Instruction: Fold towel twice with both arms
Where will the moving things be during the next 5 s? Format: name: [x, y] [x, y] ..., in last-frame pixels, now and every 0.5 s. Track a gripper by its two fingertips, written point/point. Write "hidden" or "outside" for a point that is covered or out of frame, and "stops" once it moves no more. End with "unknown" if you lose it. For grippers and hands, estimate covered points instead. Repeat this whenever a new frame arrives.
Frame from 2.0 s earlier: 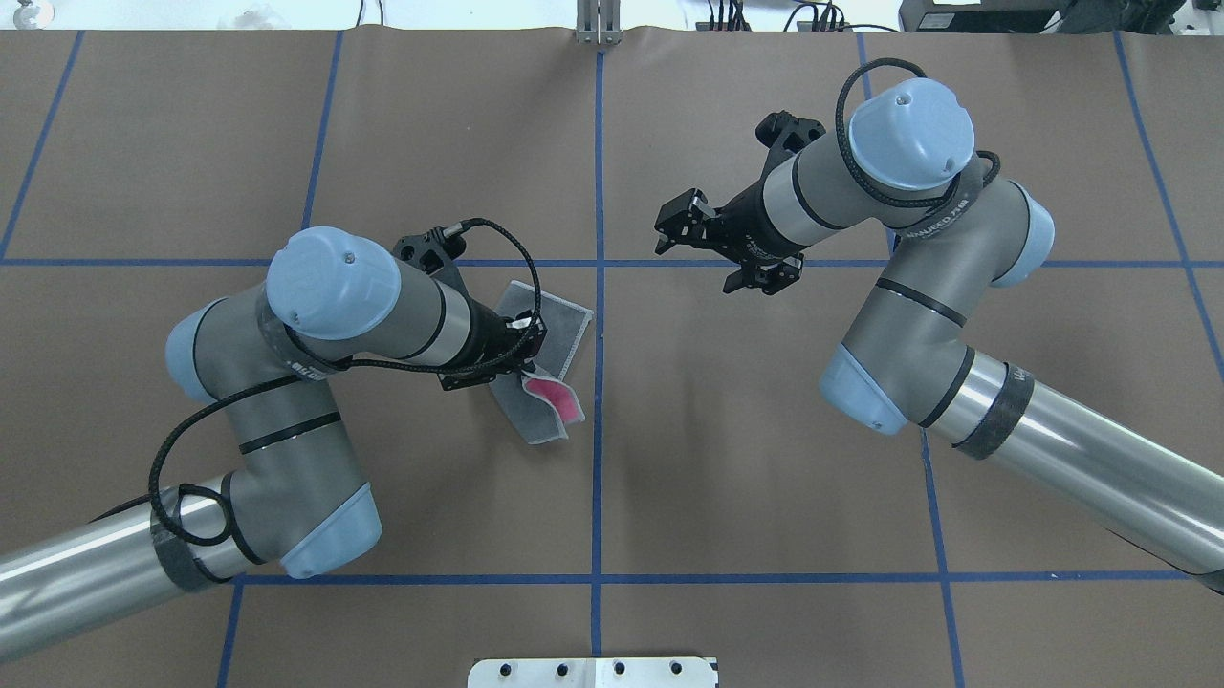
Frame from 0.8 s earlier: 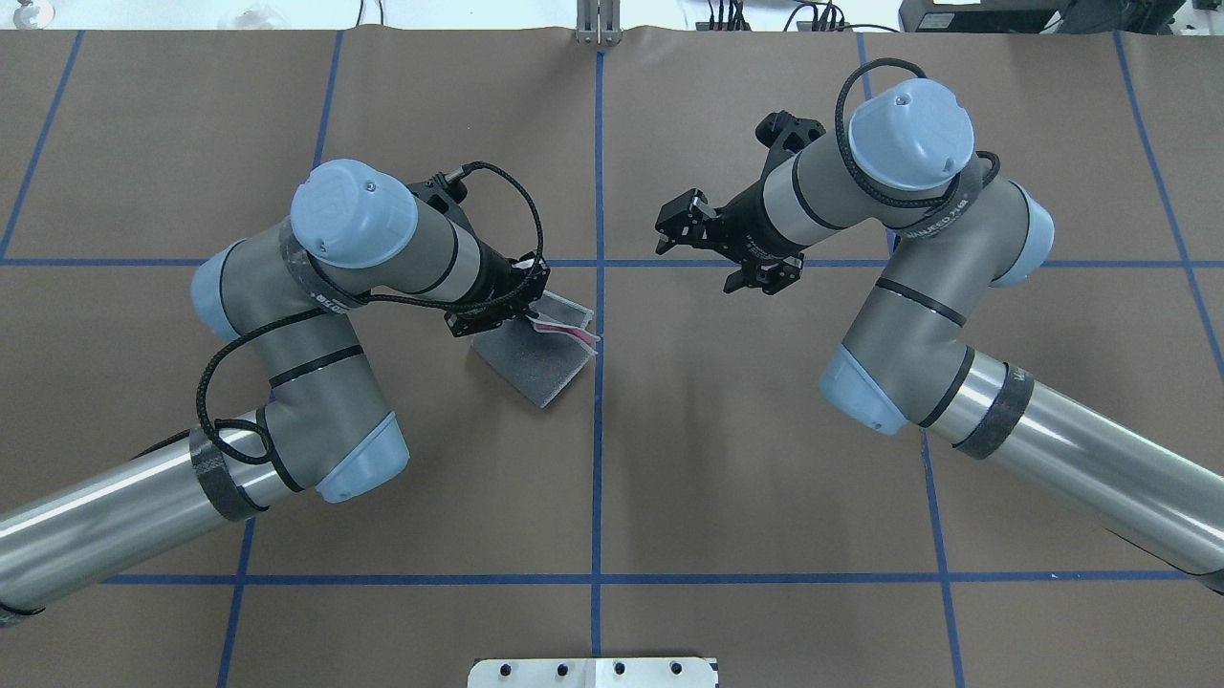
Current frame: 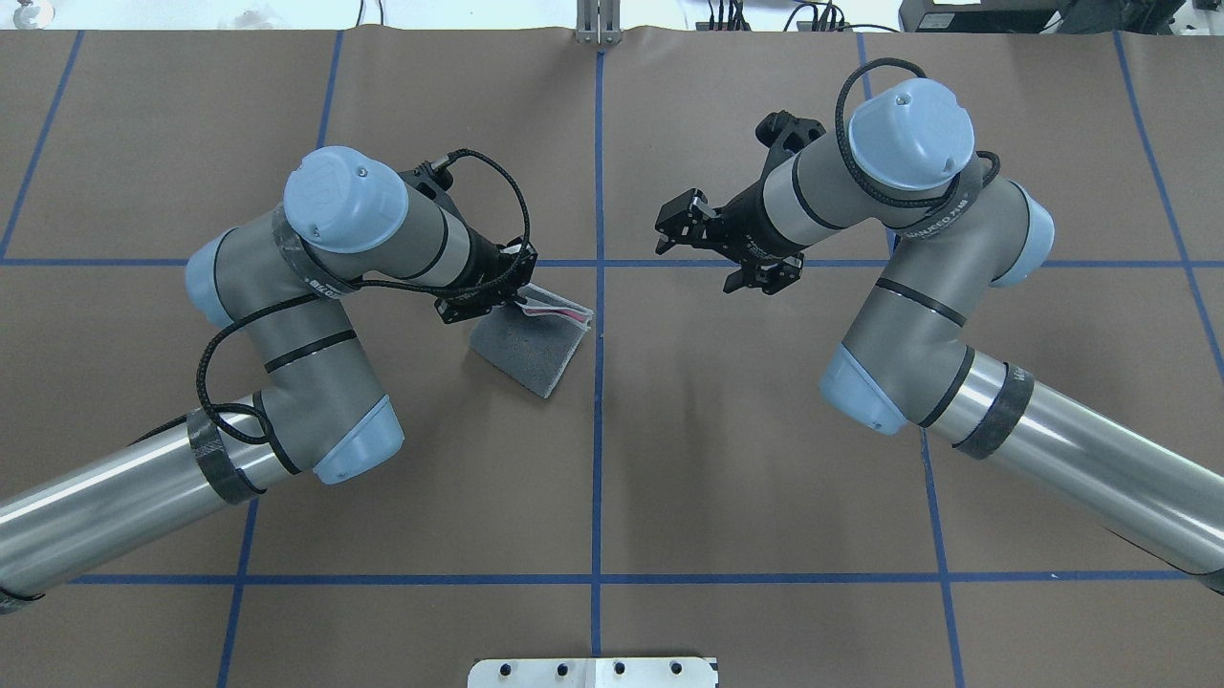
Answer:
robot's left gripper: [520, 301]/[521, 300] [520, 302]/[521, 301] [527, 299]/[528, 298] [523, 304]/[559, 272] [510, 302]/[560, 257] [512, 305]/[561, 260] [526, 297]/[574, 252] [525, 281]/[572, 236] [509, 250]/[555, 203] [419, 181]/[467, 130] [220, 147]/[275, 108]
robot's right gripper: [662, 249]/[724, 285] [662, 248]/[724, 284] [664, 249]/[726, 285] [666, 250]/[728, 286] [666, 250]/[728, 285] [668, 249]/[730, 284] [671, 246]/[733, 281] [673, 244]/[735, 279] [677, 239]/[739, 275] [738, 217]/[801, 247] [836, 209]/[904, 224]

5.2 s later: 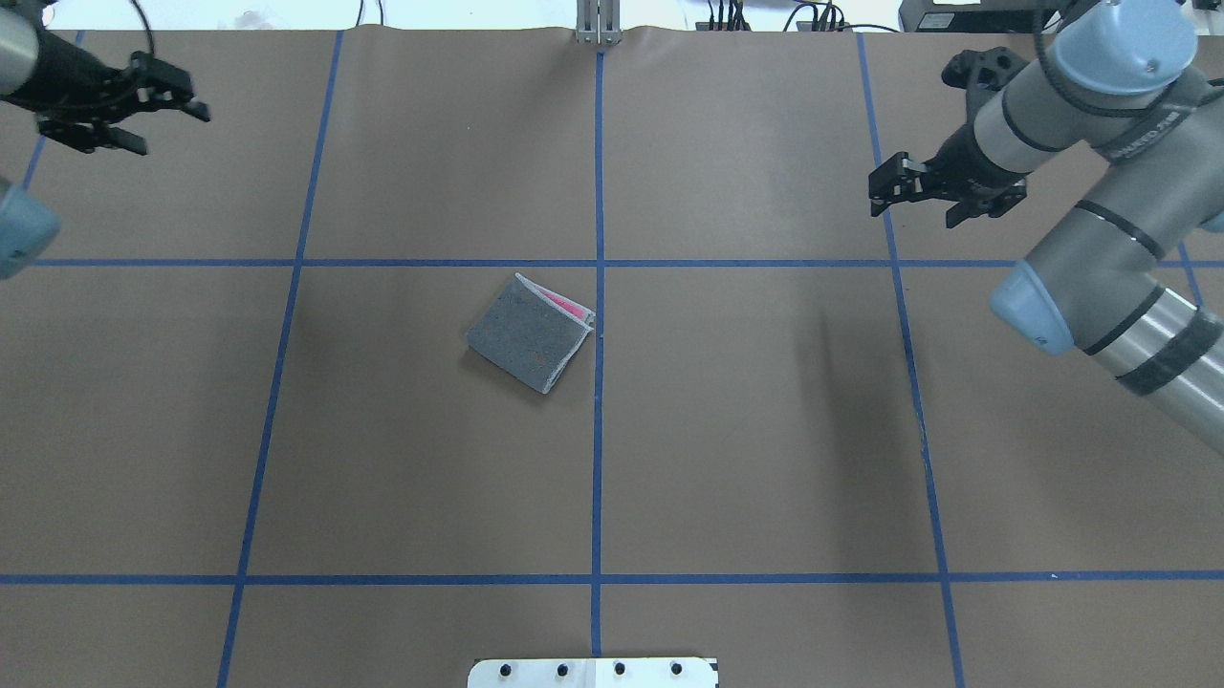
robot's left gripper: [118, 154]/[177, 129] outside outside outside outside outside outside outside outside stops
robot's right gripper: [894, 212]/[963, 220] [1048, 217]/[1122, 210] [1202, 236]/outside outside outside outside outside outside stops

